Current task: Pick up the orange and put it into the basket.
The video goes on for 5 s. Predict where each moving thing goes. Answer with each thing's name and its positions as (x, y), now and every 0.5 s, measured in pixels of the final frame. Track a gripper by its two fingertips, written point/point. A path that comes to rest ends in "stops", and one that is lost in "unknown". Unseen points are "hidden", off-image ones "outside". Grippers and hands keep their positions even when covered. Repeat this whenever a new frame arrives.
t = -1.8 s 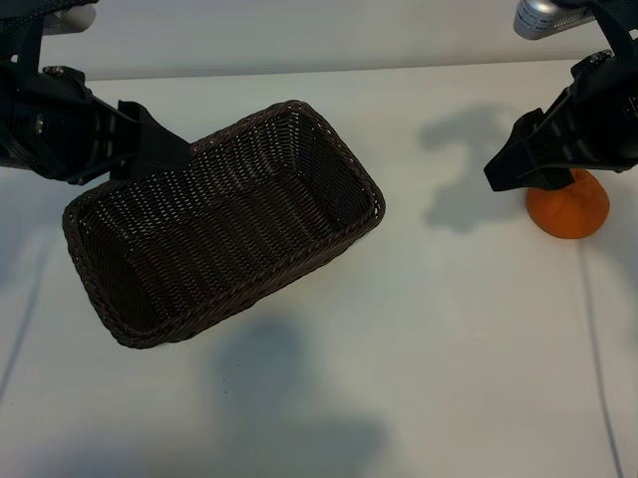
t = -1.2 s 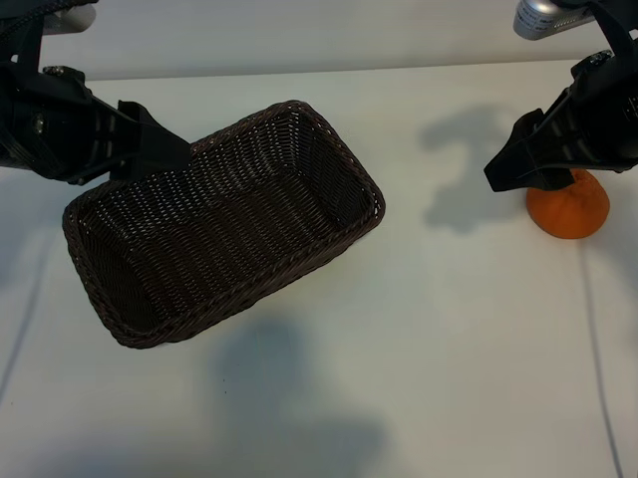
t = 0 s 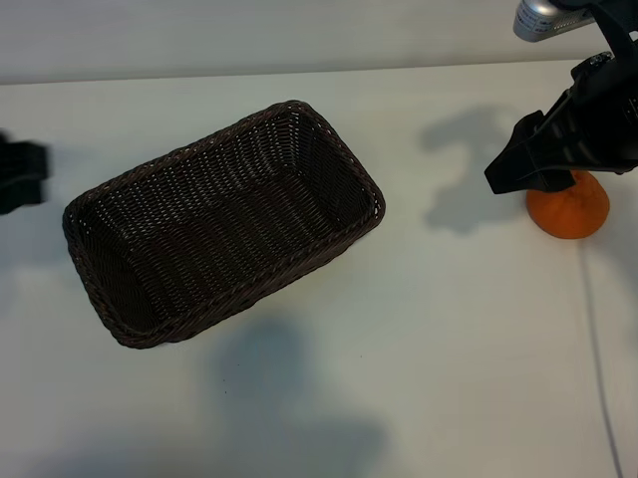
dark brown wicker basket: (223, 224) (223, 224) (223, 224) (223, 224) (223, 224) (223, 224) (228, 225) (234, 226) (257, 241) (241, 237) (198, 197)
robot's left gripper: outside/(31, 188) outside (18, 274)/(72, 252) (62, 275)/(110, 252) (83, 279)/(128, 258) (94, 299)/(139, 278) (114, 281)/(127, 275) (118, 277)/(129, 272) (145, 281)/(155, 277) (110, 265)/(121, 260) (66, 232)/(77, 227)

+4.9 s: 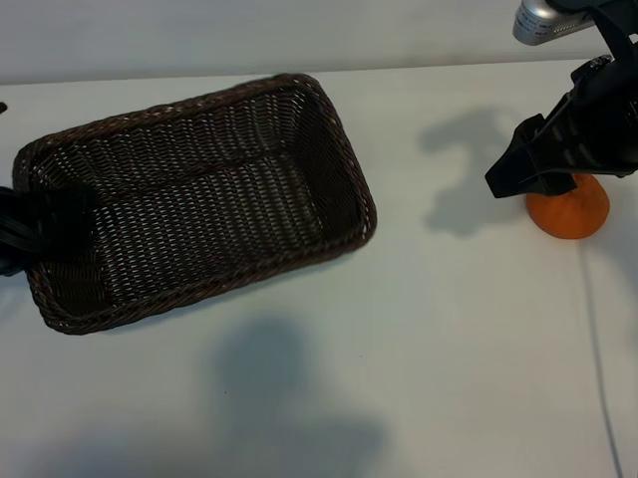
dark brown wicker basket: (194, 203) (219, 164) (254, 134) (310, 140) (327, 166) (320, 178) (319, 184) (322, 186) (325, 187) (329, 187) (333, 187)
robot's left gripper: (66, 238)/(77, 233) (62, 175)/(74, 171) (129, 153)/(139, 150) (196, 149)/(205, 146) (221, 179)/(230, 177) (211, 186)/(220, 183) (213, 196)/(222, 193) (217, 197)/(232, 193) (207, 208)/(251, 194) (195, 173)/(239, 160) (147, 155)/(197, 146)

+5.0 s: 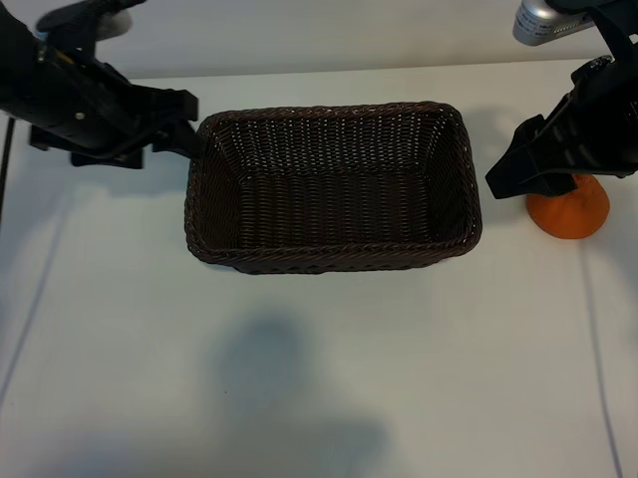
robot's left gripper: (147, 155)/(197, 146) (7, 155)/(63, 148) outside outside outside outside outside outside outside outside outside
robot's right gripper: (498, 185)/(543, 167) (498, 185)/(543, 167) (498, 185)/(543, 167) (498, 185)/(543, 167) (498, 185)/(543, 167) (498, 185)/(543, 167) (498, 185)/(543, 167) (498, 185)/(543, 167) (498, 185)/(543, 167) (498, 185)/(543, 167) (538, 147)/(592, 130)

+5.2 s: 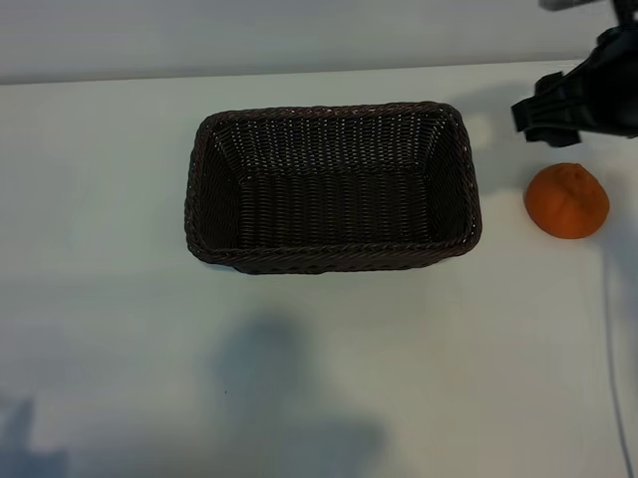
orange: (567, 201) (567, 201) (567, 201) (567, 201) (568, 200) (570, 143) (536, 97) (425, 128) (392, 172) (389, 194) (384, 210)
robot's right gripper: (533, 130)/(588, 117) (545, 148)/(599, 140) (552, 169)/(603, 163) (544, 182)/(592, 177) (560, 192)/(567, 191) (594, 121)/(602, 120) (533, 69)/(540, 68) (406, 118)/(412, 116) (385, 161)/(390, 159) (381, 186)/(388, 182) (362, 197)/(408, 171)

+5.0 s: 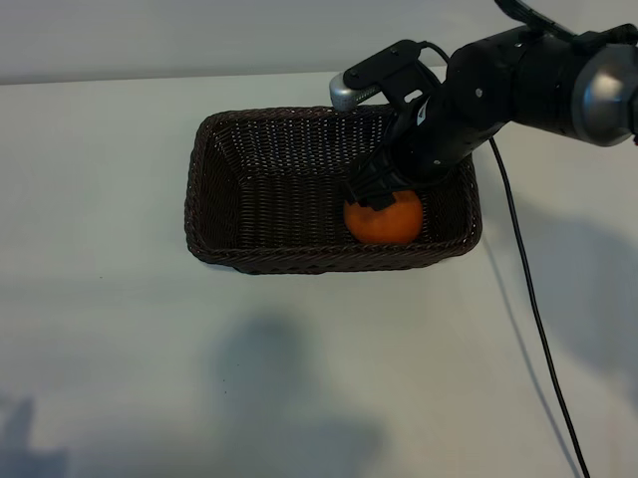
robot's right gripper: (362, 197)/(408, 171) (404, 110)/(455, 86) (567, 54)/(625, 42) outside outside outside outside outside outside outside outside

